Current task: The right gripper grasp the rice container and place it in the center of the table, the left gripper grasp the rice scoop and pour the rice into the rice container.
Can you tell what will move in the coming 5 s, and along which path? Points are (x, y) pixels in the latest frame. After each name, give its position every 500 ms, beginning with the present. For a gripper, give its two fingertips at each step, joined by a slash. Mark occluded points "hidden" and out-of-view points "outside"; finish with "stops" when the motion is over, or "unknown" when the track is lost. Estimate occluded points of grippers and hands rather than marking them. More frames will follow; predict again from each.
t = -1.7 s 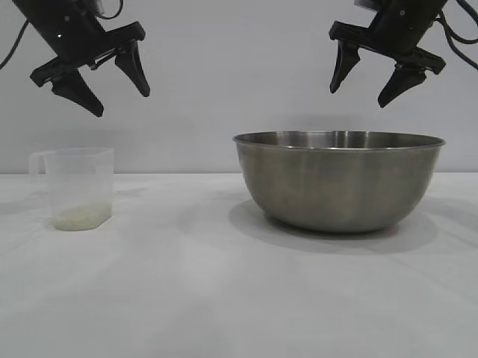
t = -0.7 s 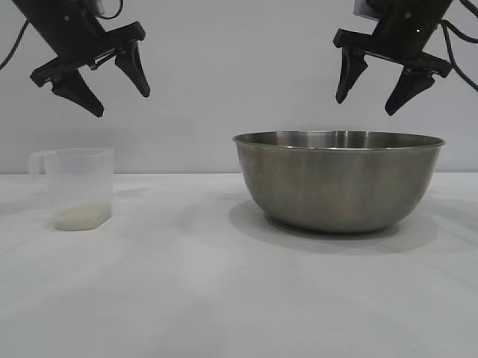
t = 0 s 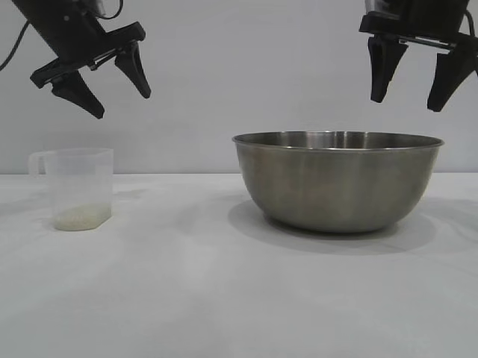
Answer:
stainless steel bowl: (338, 178) (338, 178) (338, 178) (325, 179) (311, 179) (275, 182) (260, 186) stops
right gripper: (376, 101)/(433, 110) (385, 128)/(436, 136) (393, 155)/(438, 162) (394, 159)/(420, 163) (394, 160)/(402, 161) (358, 159)/(366, 161) (334, 163)/(362, 168) (331, 145)/(387, 152) outside outside outside

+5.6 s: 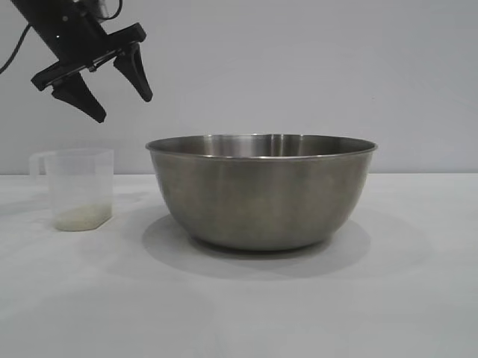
left gripper: (102, 121)/(149, 100) (103, 121)/(150, 101) (94, 94)/(139, 80) (57, 73)/(103, 69) (11, 78)/(37, 79) (4, 79)/(34, 83) (10, 76)/(55, 82) (14, 74)/(68, 81) outside outside outside

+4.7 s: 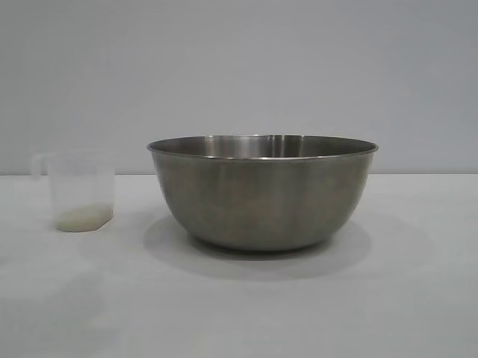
clear plastic measuring cup: (78, 187) (78, 187) (78, 187) (78, 187) (78, 187) (79, 188) (82, 189) (84, 189) (84, 189) (83, 186) (87, 145)
white rice: (81, 218) (81, 218) (81, 218) (81, 218) (81, 218) (82, 218) (84, 218) (86, 219) (85, 218) (84, 214) (89, 174)
left gripper: outside outside outside outside outside (27, 170)/(35, 167) (36, 170)/(43, 168) (45, 172)/(50, 169) (51, 175)/(57, 168) (54, 169)/(64, 158) (56, 131)/(66, 119)

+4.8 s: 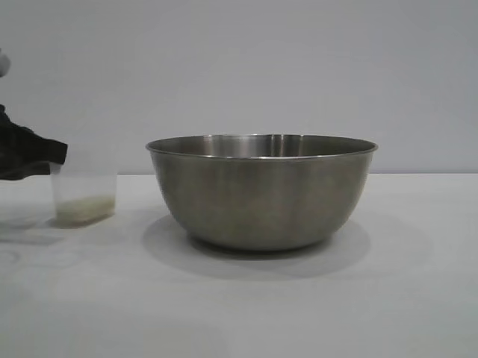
clear plastic measuring cup: (84, 182) (97, 98) (153, 77) (191, 71) (218, 65) (231, 63) (252, 63) (252, 71) (250, 70) (223, 33) (172, 37)
white rice: (85, 210) (100, 129) (151, 105) (181, 96) (202, 88) (222, 94) (257, 116) hidden hidden hidden hidden
left gripper: (54, 165)/(65, 154) (65, 86)/(75, 74) (124, 55)/(131, 52) (179, 36)/(185, 28) (221, 23)/(229, 13) (243, 24)/(254, 13) (266, 24)/(281, 12) (270, 37)/(287, 27) (270, 37)/(288, 27) (226, 2)/(237, 1) (161, 0)/(170, 0)

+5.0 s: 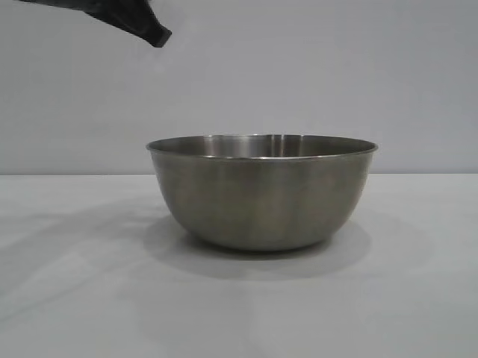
clear plastic measuring cup: (172, 37) (142, 82) (112, 126) (101, 166) (101, 181) stops
left gripper: (161, 0)/(170, 0) (138, 55)/(147, 54) (115, 109)/(124, 108) (101, 155)/(110, 154) (80, 174)/(104, 178) (60, 180)/(98, 176) (49, 178)/(81, 164) (24, 159)/(47, 147) (9, 143)/(21, 168) outside outside

